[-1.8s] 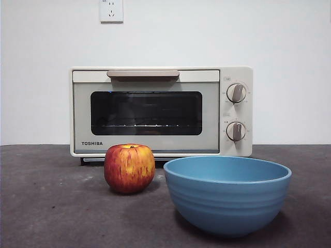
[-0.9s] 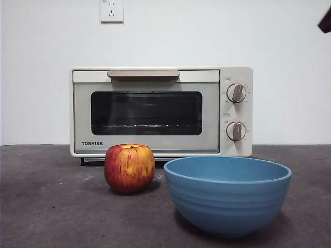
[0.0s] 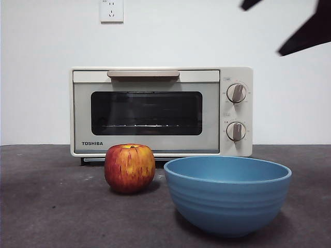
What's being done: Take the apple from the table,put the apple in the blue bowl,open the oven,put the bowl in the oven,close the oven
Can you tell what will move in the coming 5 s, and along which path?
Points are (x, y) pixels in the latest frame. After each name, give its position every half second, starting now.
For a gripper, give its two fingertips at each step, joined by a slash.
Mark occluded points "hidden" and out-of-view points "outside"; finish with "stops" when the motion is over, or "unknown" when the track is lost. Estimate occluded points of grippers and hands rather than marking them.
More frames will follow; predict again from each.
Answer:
red and yellow apple: (130, 168) (130, 168) (130, 168) (131, 169) (159, 112) (196, 75) (217, 159) (219, 185) stops
left gripper: outside outside outside outside outside outside outside outside (55, 17)/(57, 14) (105, 40)/(107, 38) (123, 60)/(125, 58)
right gripper: (243, 8)/(279, 53) (140, 75)/(189, 97) (100, 141)/(154, 145) (104, 171)/(154, 165) (132, 116)/(182, 112) (168, 79)/(222, 77) (184, 160)/(242, 151) (188, 127)/(237, 127) (286, 92)/(301, 95) (330, 102)/(330, 104) (330, 103)/(330, 105)

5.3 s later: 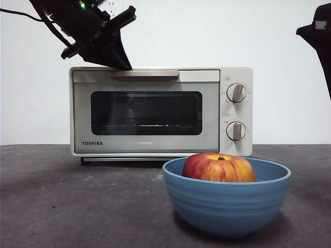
red and yellow apple: (219, 185) (219, 185) (219, 185) (219, 185) (219, 185) (219, 185) (221, 186) (203, 141) (170, 96) (157, 106) (160, 107)
blue bowl: (227, 196) (227, 196) (227, 196) (227, 196) (227, 196) (227, 196) (229, 197) (209, 152) (173, 105) (159, 112) (162, 113)
oven door with glass window: (146, 111) (146, 111) (141, 129) (134, 158) (135, 163) stops
left gripper: (129, 70)/(131, 68) (135, 72)/(137, 69) (133, 79)/(136, 76) (122, 86)/(125, 83) outside outside outside outside outside outside outside
right gripper: (330, 103)/(330, 105) (330, 102)/(330, 104) (326, 110)/(330, 112) (325, 119)/(330, 121) (277, 121)/(326, 121) (263, 165)/(308, 167) (258, 183)/(285, 184) (246, 144)/(256, 143) (206, 100)/(212, 103) (185, 109)/(188, 113) (186, 111)/(190, 116)

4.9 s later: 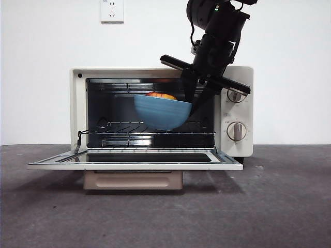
blue bowl: (162, 112) (161, 114) (161, 114) (161, 114) (161, 114) (161, 114) (161, 114) (162, 106) (162, 105) (163, 108) (163, 109)
oven door with glass window: (135, 163) (135, 163) (135, 163) (135, 163) (135, 163) (135, 163) (135, 161) (141, 123) (144, 112) (147, 111) (147, 111)
left gripper: outside outside outside outside (18, 118)/(21, 115) (34, 163)/(37, 160) (44, 176)/(47, 172) (72, 128)/(74, 124) (77, 105)/(78, 102) (78, 94)/(79, 91) (70, 61)/(72, 58)
right gripper: (187, 111)/(190, 116) (182, 110)/(192, 116) (191, 65)/(202, 70) (218, 9)/(231, 14) outside outside outside outside outside outside outside

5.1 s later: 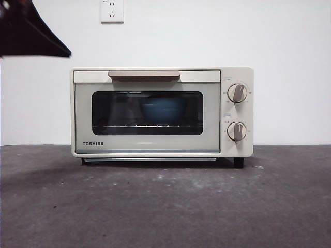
left gripper: (69, 57)/(71, 53) (30, 28)/(33, 23) (8, 16)/(11, 10) (7, 16)/(10, 10) (3, 16)/(6, 11) outside outside outside outside outside outside

